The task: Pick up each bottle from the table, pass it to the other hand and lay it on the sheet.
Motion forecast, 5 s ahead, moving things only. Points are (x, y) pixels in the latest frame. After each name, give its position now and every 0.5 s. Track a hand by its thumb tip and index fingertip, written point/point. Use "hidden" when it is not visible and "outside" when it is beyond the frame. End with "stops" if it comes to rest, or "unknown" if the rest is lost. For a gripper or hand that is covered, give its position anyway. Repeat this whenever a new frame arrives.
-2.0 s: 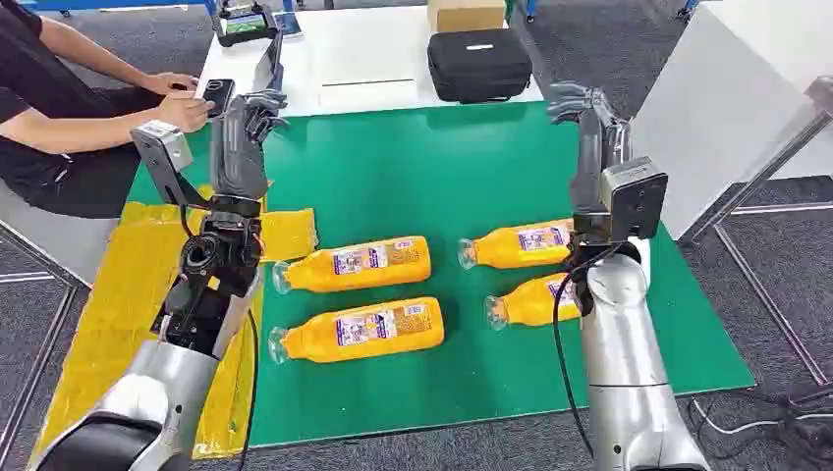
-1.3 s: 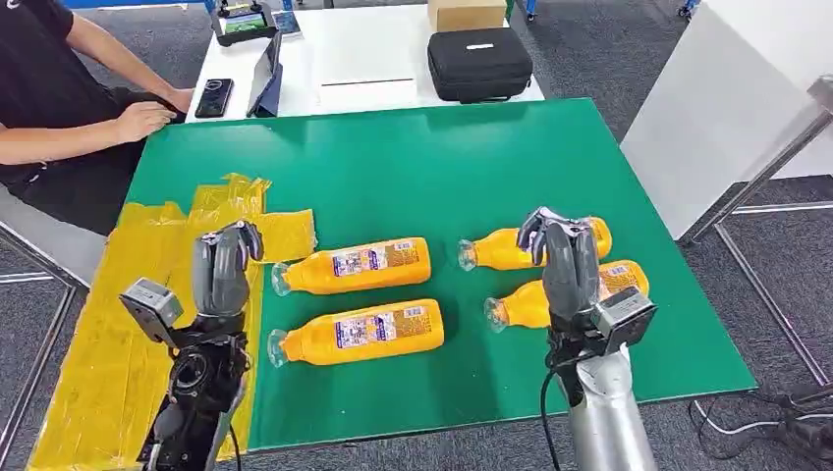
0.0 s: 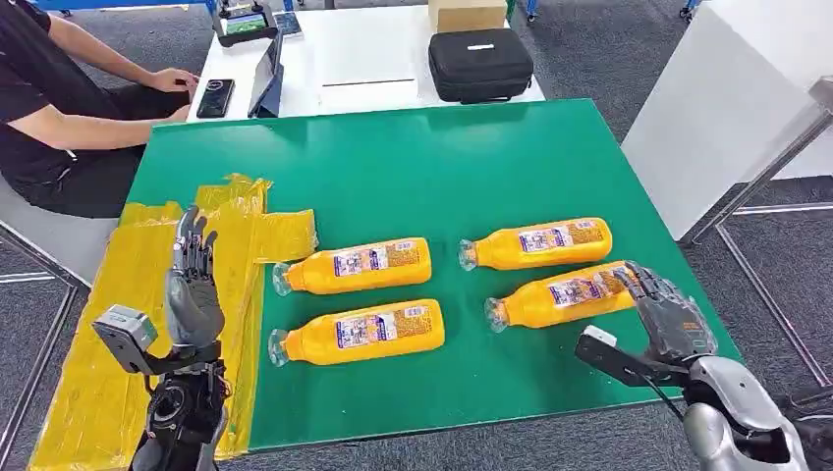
orange bottle: (571, 294) (570, 294) (571, 301) (571, 308) (571, 315) (554, 308) (535, 201) (396, 143) (299, 194) (267, 221) (250, 245)
left robot hand: (215, 233)/(197, 207) (216, 237)/(195, 210) (215, 233)/(194, 205) (214, 229)/(193, 201) (213, 227)/(193, 200) (217, 235)/(197, 209) (238, 226)/(216, 199) (281, 238)/(249, 169) (299, 239)/(247, 172) (284, 234)/(242, 172) (272, 244)/(243, 188)
right robot hand: (625, 316)/(614, 271) (625, 307)/(621, 256) (613, 319)/(605, 264) (601, 331)/(589, 272) (593, 342)/(579, 284) (574, 341)/(568, 287) (526, 247)/(557, 186) (407, 195)/(429, 134) (331, 242)/(344, 181) (310, 264)/(307, 200) (299, 281)/(287, 221)
human hand on the left: (177, 113)/(189, 109) (147, 147)/(156, 156) (147, 160)/(153, 170) (146, 172)/(151, 184) (146, 183)/(148, 196) (143, 183)/(145, 196) stops

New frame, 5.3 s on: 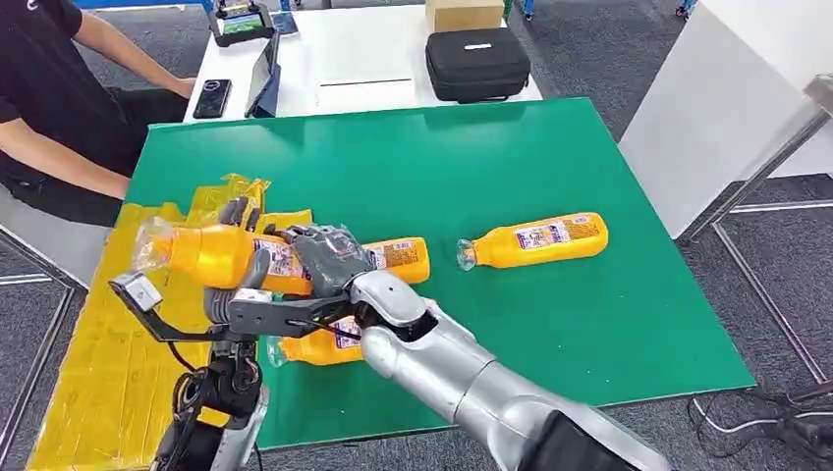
orange bottle: (239, 259) (229, 256) (196, 253) (196, 267) (204, 272) (198, 264) (191, 256) (219, 252) (246, 248) (273, 243) (229, 204)
orange bottle: (362, 332) (362, 332) (362, 332) (362, 332) (367, 328) (375, 321) (383, 315) (386, 322) (390, 329) (393, 336) (403, 326)
orange bottle: (357, 265) (357, 265) (357, 265) (357, 265) (362, 264) (370, 261) (379, 259) stops
left robot hand: (264, 250)/(243, 198) (253, 242)/(232, 211) (224, 265)/(207, 215) (228, 289)/(220, 231) (235, 286)/(219, 236) (225, 272)/(190, 228) (215, 258)/(161, 220) (198, 250)/(150, 210) (181, 242)/(139, 200) (164, 234)/(128, 190) (164, 228)/(135, 189)
right robot hand: (293, 291)/(275, 233) (297, 290)/(278, 229) (327, 284)/(310, 226) (346, 298)/(331, 246) (356, 318)/(339, 269) (372, 332)/(350, 286) (388, 346)/(362, 303) (394, 350)/(371, 305) (400, 355)/(381, 307) (406, 359)/(391, 308) (420, 353)/(408, 301)
human hand on the left: (138, 185)/(143, 196) (138, 185)/(143, 196) (138, 185)/(143, 196) (138, 185)/(143, 196) (139, 185)/(144, 197) (140, 186)/(146, 197) (142, 186)/(147, 198) (174, 186)/(184, 197) (205, 186)/(222, 197) (237, 186)/(259, 196) (207, 183)/(227, 168)

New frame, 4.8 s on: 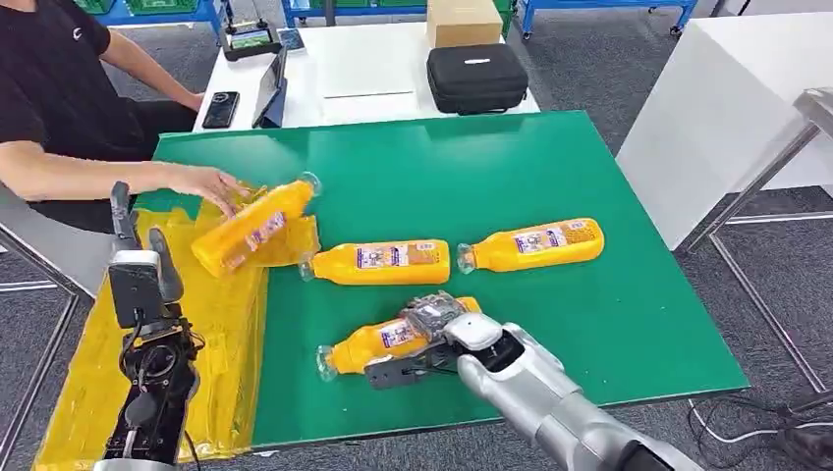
orange bottle: (255, 226) (190, 170) (171, 115) (194, 96) (209, 93) (218, 94) stops
orange bottle: (401, 338) (406, 307) (404, 208) (351, 173) (289, 209) (266, 240) (262, 252) (244, 252) (212, 255) (179, 257) (177, 266)
left robot hand: (156, 230)/(121, 183) (176, 225)/(155, 196) (228, 247)/(199, 208) (286, 246)/(234, 191) (291, 238)/(243, 180) (284, 237)/(244, 186) (282, 238)/(248, 196) (271, 245)/(243, 200) (251, 258)/(228, 203) (232, 271)/(214, 205) (230, 286)/(222, 219)
right robot hand: (419, 360)/(401, 312) (422, 341)/(419, 284) (409, 259)/(435, 198) (362, 229)/(383, 163) (318, 257)/(320, 194) (304, 280)/(293, 222) (302, 289)/(286, 231) (331, 273)/(318, 213) (380, 247)/(370, 183) (429, 221)/(423, 154) (459, 212)/(453, 141)
human hand on the left: (232, 212)/(250, 191) (169, 140)/(193, 133) (161, 102)/(187, 120) (180, 90)/(204, 103) (195, 86)/(220, 92) (160, 91)/(179, 98) (131, 152)/(139, 166) (130, 191)/(135, 206) (133, 188)/(138, 203) stops
human hand on the right: (194, 108)/(204, 102) (190, 104)/(202, 98) (174, 87)/(189, 83) (167, 82)/(181, 81) (178, 89)/(192, 86) (182, 94)/(195, 87) stops

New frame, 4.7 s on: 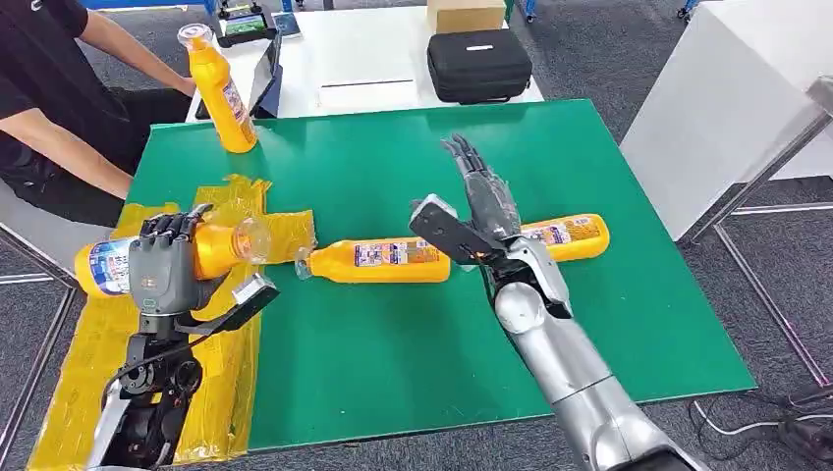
orange bottle: (167, 258) (185, 272) (201, 282) (214, 285) (227, 281) (240, 271) (238, 273) (232, 277) (227, 282) (167, 246) (143, 207)
left robot hand: (224, 276)/(208, 206) (234, 292)/(232, 228) (244, 306)/(251, 246) (251, 315)/(265, 256) (259, 316)/(267, 255) (269, 311)/(261, 245) (243, 281)/(220, 207) (208, 245)/(169, 161) (173, 209)/(118, 115) (186, 212)/(138, 108) (195, 242)/(151, 125)
right robot hand: (449, 211)/(444, 142) (466, 213)/(459, 141) (477, 217)/(469, 143) (478, 222)/(469, 150) (481, 227)/(471, 157) (484, 233)/(474, 166) (469, 248)/(461, 182) (451, 265)/(443, 199) (432, 282)/(425, 216) (441, 301)/(433, 235) (459, 297)/(461, 251)
human hand on the left: (138, 185)/(142, 198) (138, 185)/(142, 198) (139, 186)/(142, 199) (140, 189)/(144, 202) (141, 190)/(144, 203) (141, 190)/(144, 203) (150, 199)/(159, 215) (163, 210)/(178, 229) (175, 220)/(197, 244) (130, 208)/(125, 246) (104, 174)/(115, 215)

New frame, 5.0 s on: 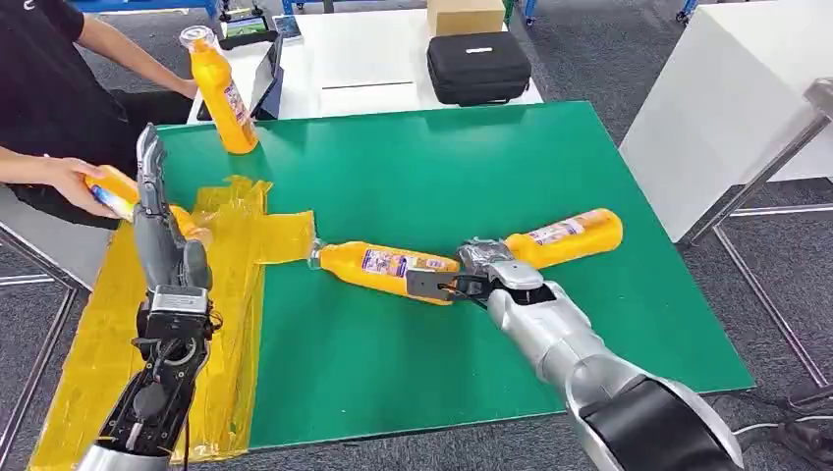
orange bottle: (143, 207) (87, 108) (136, 115) (184, 122) (213, 126) stops
orange bottle: (388, 271) (387, 268) (385, 268) (383, 268) (381, 268) (381, 268) (381, 268) (381, 265) (381, 265) (380, 263) (376, 285)
left robot hand: (195, 242)/(151, 125) (195, 256)/(152, 139) (177, 266)/(128, 147) (159, 276)/(104, 155) (153, 276)/(97, 151) (168, 259)/(120, 129) (197, 239)/(160, 111) (202, 239)/(167, 111) (204, 241)/(170, 114) (203, 247)/(169, 123) (202, 241)/(172, 115)
right robot hand: (459, 297)/(461, 251) (466, 306)/(463, 268) (448, 293)/(438, 243) (430, 281)/(413, 217) (418, 267)/(399, 194) (421, 259)/(408, 186) (440, 281)/(436, 213) (439, 291)/(435, 225) (430, 296)/(424, 230) (421, 306)/(411, 240) (420, 318)/(417, 266)
human hand on the left: (104, 174)/(115, 215) (128, 140)/(151, 155) (153, 147)/(166, 163) (178, 154)/(181, 171) (171, 169)/(172, 185) (130, 190)/(137, 202) (140, 182)/(143, 195) stops

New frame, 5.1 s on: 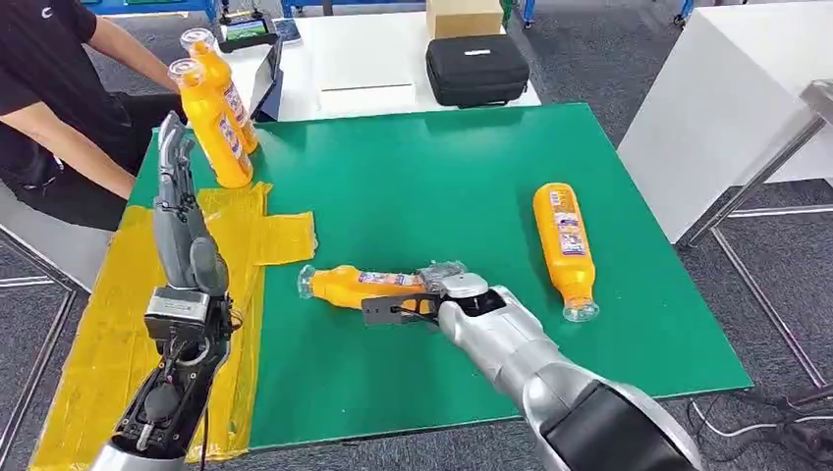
orange bottle: (375, 290) (394, 291) (428, 214) (421, 173) (371, 171) (333, 180) (311, 188) (288, 201) (264, 214) (256, 221) (258, 223)
left robot hand: (202, 239)/(173, 112) (198, 229)/(164, 104) (198, 212)/(178, 142) (231, 210)/(208, 173) (278, 216)/(251, 179) (304, 213)/(276, 176) (311, 209)/(280, 177) (303, 209)/(273, 178) (295, 210)/(266, 178) (294, 212)/(265, 182) (295, 213)/(267, 185)
right robot hand: (420, 320)/(419, 272) (436, 321)/(437, 277) (456, 268)/(475, 220) (457, 243)/(472, 179) (421, 241)/(425, 169) (385, 243)/(387, 176) (366, 247)/(366, 184) (352, 254)/(346, 188) (339, 261)/(326, 192) (334, 265)/(318, 195) (336, 267)/(318, 196)

